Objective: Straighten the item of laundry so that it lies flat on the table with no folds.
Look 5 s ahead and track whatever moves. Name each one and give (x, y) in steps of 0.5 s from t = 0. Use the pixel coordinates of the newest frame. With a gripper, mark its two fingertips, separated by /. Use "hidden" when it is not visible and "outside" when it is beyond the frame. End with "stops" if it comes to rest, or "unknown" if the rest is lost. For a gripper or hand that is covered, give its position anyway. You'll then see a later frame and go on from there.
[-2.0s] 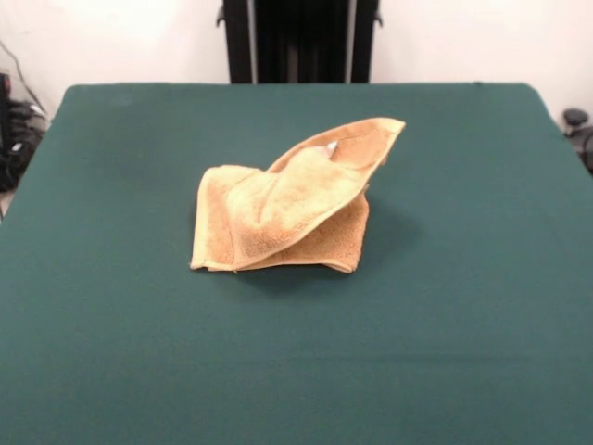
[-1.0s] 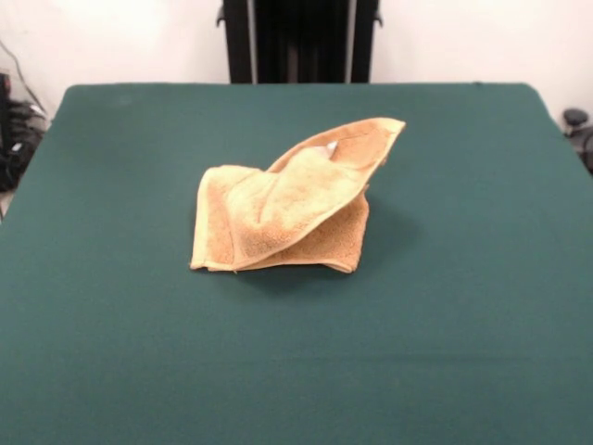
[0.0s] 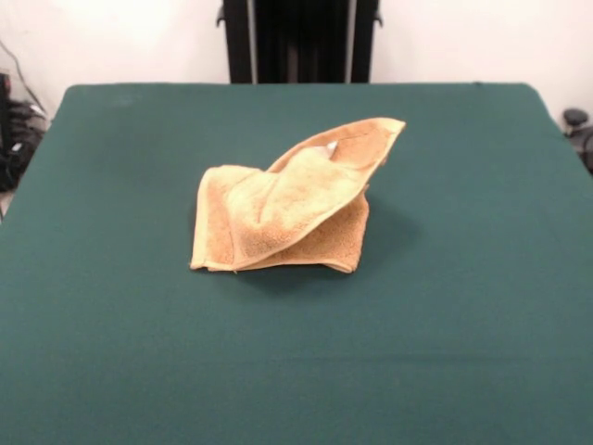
orange towel: (293, 206) (293, 206) (293, 206) (293, 206) (293, 206) (293, 206) (293, 206) (293, 206) (292, 209) (301, 220) (326, 226)
gripper: outside outside (152, 1)/outside (194, 79)/(159, 73) (244, 120)/(212, 116) (282, 141)/(252, 135) (272, 150)/(241, 142) (237, 173)/(206, 162) (232, 225)/(201, 213) (279, 268)/(246, 253) (331, 286)/(297, 271)

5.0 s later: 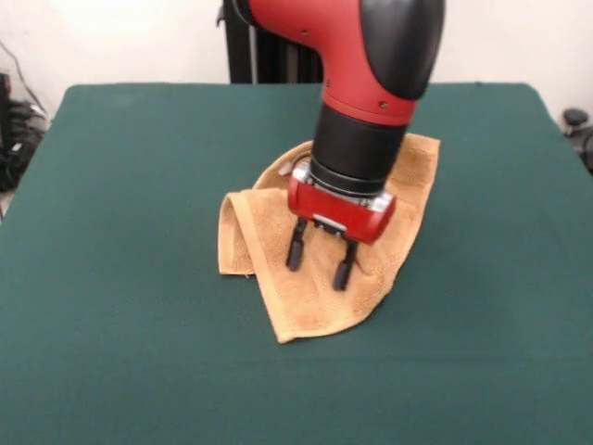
gripper: (331, 286)/(297, 271) (350, 308)/(317, 290) (372, 320)/(340, 300) (325, 301)/(293, 279) (325, 280)/(289, 258) (295, 265)/(259, 243) (267, 259)/(233, 237) (278, 255)/(240, 236) (296, 268)/(255, 253) (312, 279)/(269, 269) (306, 280)/(263, 272)

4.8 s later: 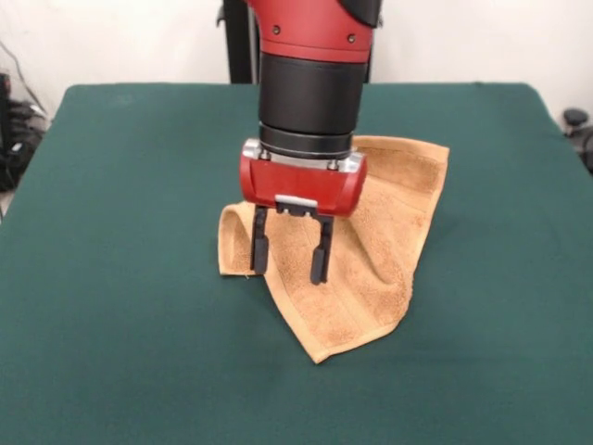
orange towel: (336, 235) (336, 235) (336, 235) (336, 235) (336, 234) (335, 233) (340, 233) (352, 231) (360, 230) stops
gripper: (311, 280)/(268, 272) (314, 280)/(271, 273) (313, 280)/(270, 274) (304, 281)/(262, 275) (257, 287)/(220, 280) (255, 290)/(219, 283) (261, 291)/(225, 285) (302, 290)/(265, 285) (362, 290)/(322, 286) (437, 302)/(394, 299) (482, 318)/(438, 315)

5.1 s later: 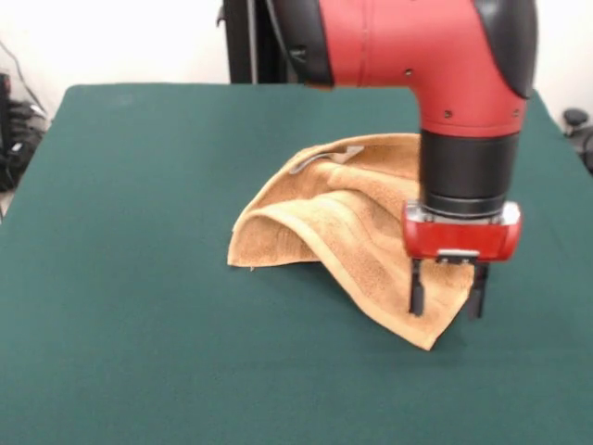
gripper: (472, 318)/(429, 315) (397, 312)/(358, 306) (351, 303)/(314, 296) (329, 297)/(292, 290) (329, 290)/(291, 283) (288, 277)/(251, 269) (274, 270)/(239, 261) (333, 267)/(296, 259) (357, 283)/(320, 277) (350, 290)/(314, 284) (351, 290)/(314, 284)

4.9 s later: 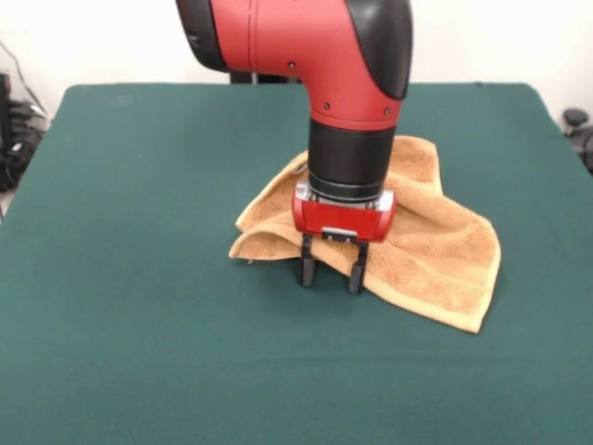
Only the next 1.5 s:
orange towel: (371, 227) (371, 227) (384, 224) (390, 218)
gripper: (350, 290)/(314, 284) (354, 293)/(318, 286) (422, 305)/(384, 293) (529, 304)/(492, 288)

